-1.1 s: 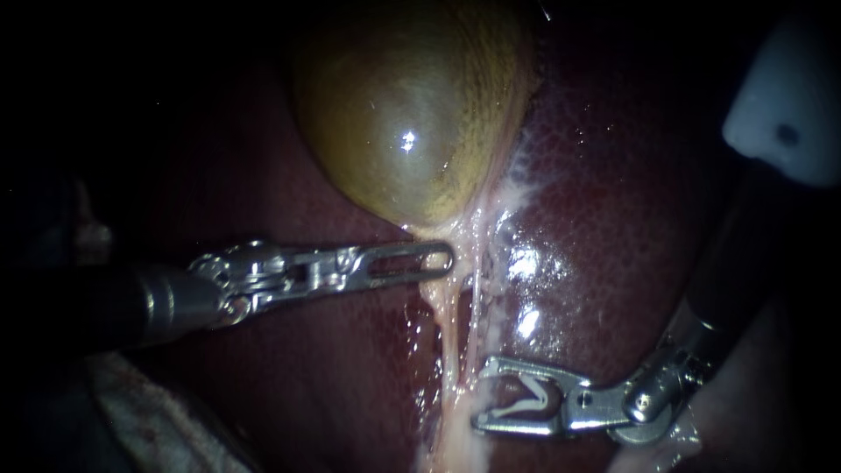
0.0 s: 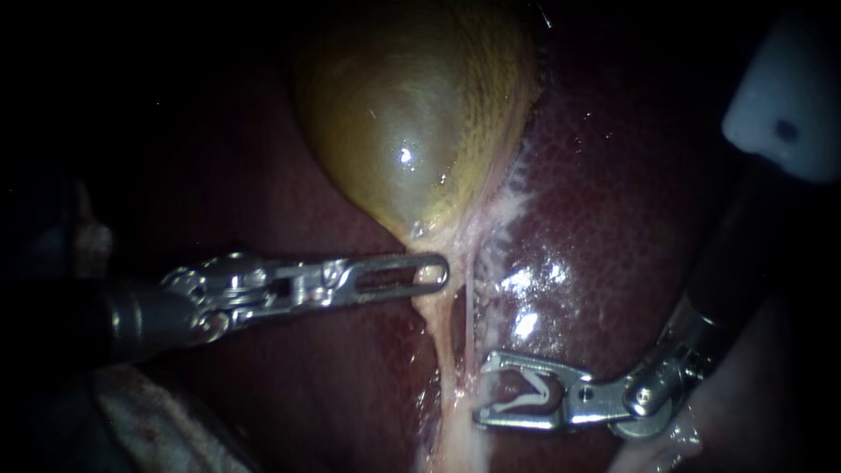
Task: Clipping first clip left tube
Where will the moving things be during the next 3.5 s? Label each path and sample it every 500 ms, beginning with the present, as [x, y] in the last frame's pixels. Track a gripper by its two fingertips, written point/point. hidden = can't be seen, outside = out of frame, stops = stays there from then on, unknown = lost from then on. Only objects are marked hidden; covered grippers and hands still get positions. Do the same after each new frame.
white surgical clip: [526, 389] [508, 384] [494, 380] [484, 377] [466, 382] [459, 384] stops
right gripper: [490, 357]/[474, 418] [476, 355]/[460, 414] [464, 350]/[446, 409] [454, 346]/[436, 403] [434, 352]/[422, 408] [428, 359]/[417, 407] [426, 371]/[421, 391] [426, 373]/[422, 388]

